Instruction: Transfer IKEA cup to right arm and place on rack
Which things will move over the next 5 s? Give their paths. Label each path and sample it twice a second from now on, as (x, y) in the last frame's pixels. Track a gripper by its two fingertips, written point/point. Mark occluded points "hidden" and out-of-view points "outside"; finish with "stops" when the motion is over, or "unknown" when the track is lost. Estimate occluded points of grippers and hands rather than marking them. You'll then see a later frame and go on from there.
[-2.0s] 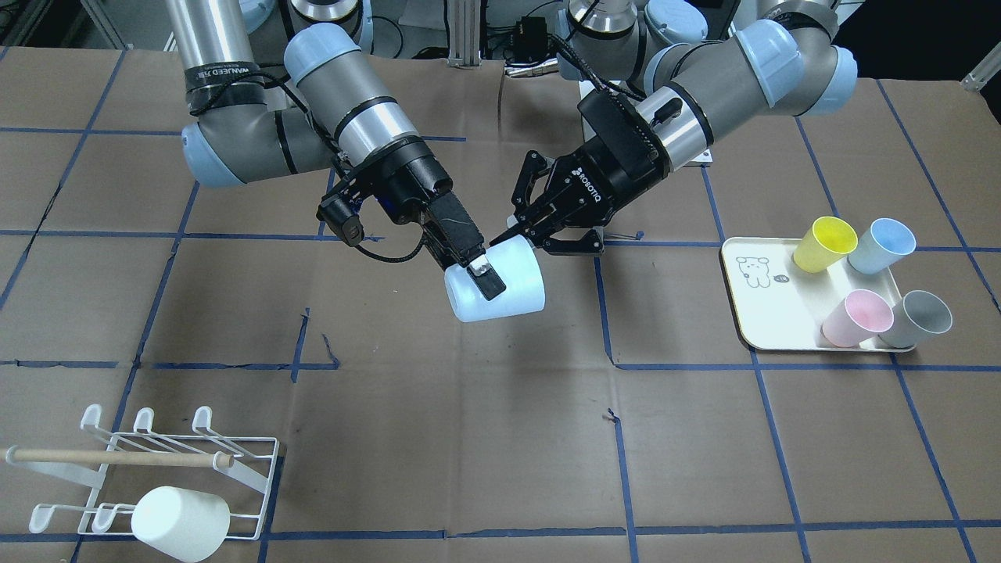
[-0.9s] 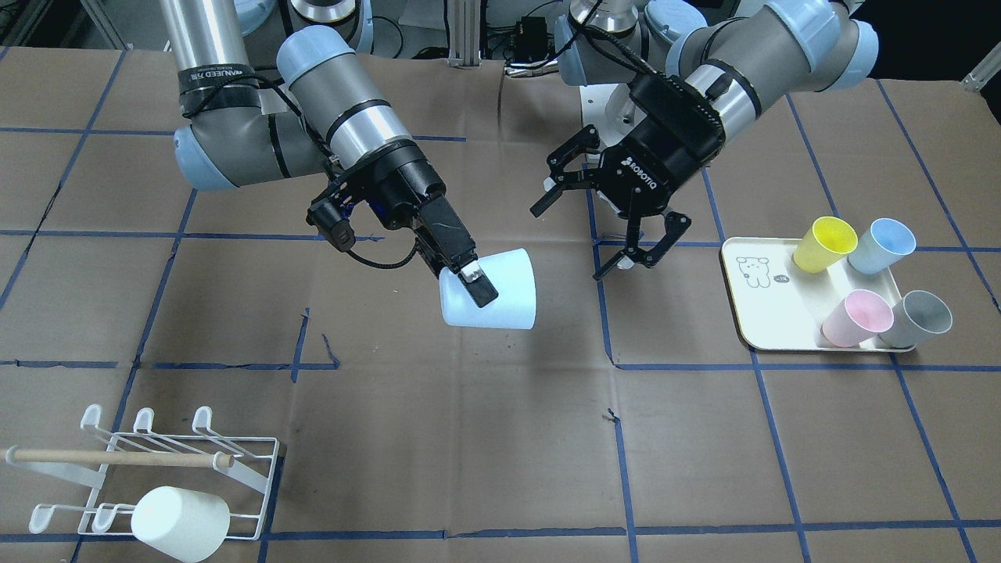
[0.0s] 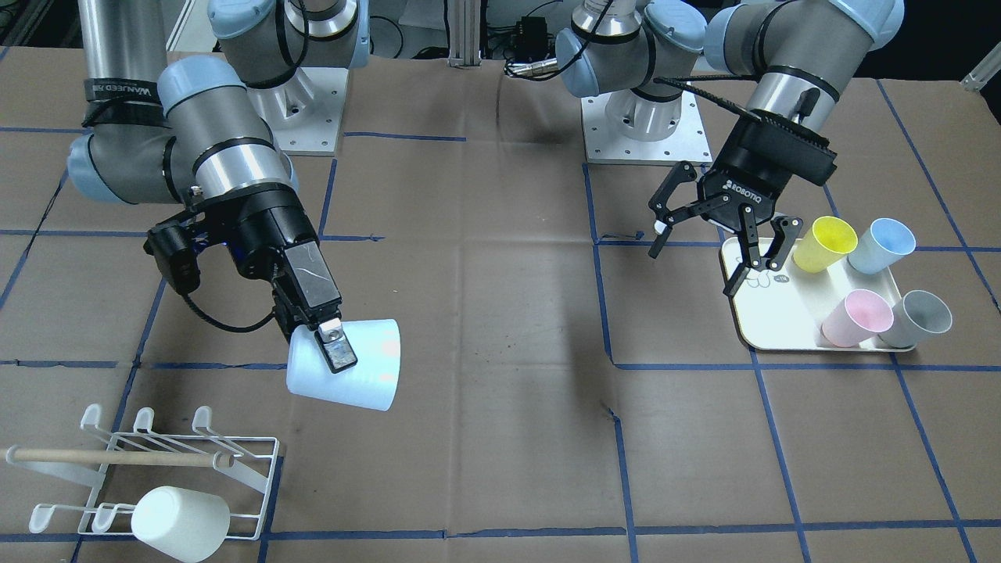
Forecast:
pale blue IKEA cup: (344, 364) (205, 398) (87, 439) (28, 491) (9, 518) (14, 521) (19, 525) (30, 523) (43, 520) (56, 517) (62, 515)
robot's left gripper: (722, 296)/(653, 261) (749, 358)/(680, 343) (726, 371)/(656, 364) (728, 281)/(656, 273) (734, 223)/(663, 215) (737, 210)/(664, 203) (731, 208)/(658, 203) (721, 211)/(649, 206) (720, 213)/(649, 207) stops
robot's right gripper: (344, 365)/(335, 384) (235, 394)/(184, 423) (103, 429)/(27, 449) (40, 492)/outside (17, 519)/outside (27, 533)/outside (28, 532)/outside (38, 528)/outside (47, 523)/outside (57, 513)/outside (40, 510)/outside

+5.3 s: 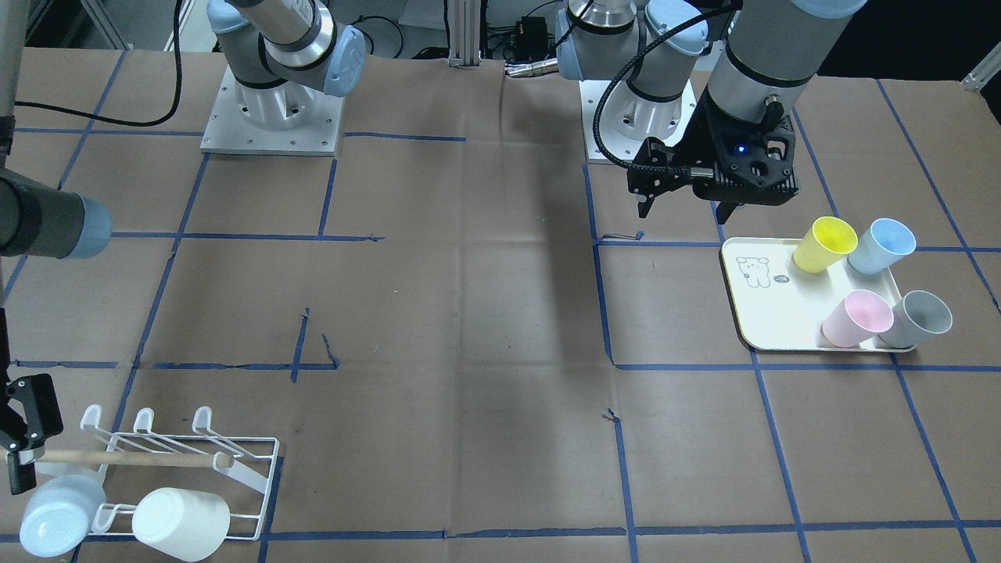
robot's right gripper: (21, 493)/outside (20, 437)/outside (100, 354)/(11, 354) (211, 259)/(124, 267) (256, 206)/(174, 211) (258, 202)/(182, 194) (267, 204)/(192, 195) (280, 209)/(205, 200) stops

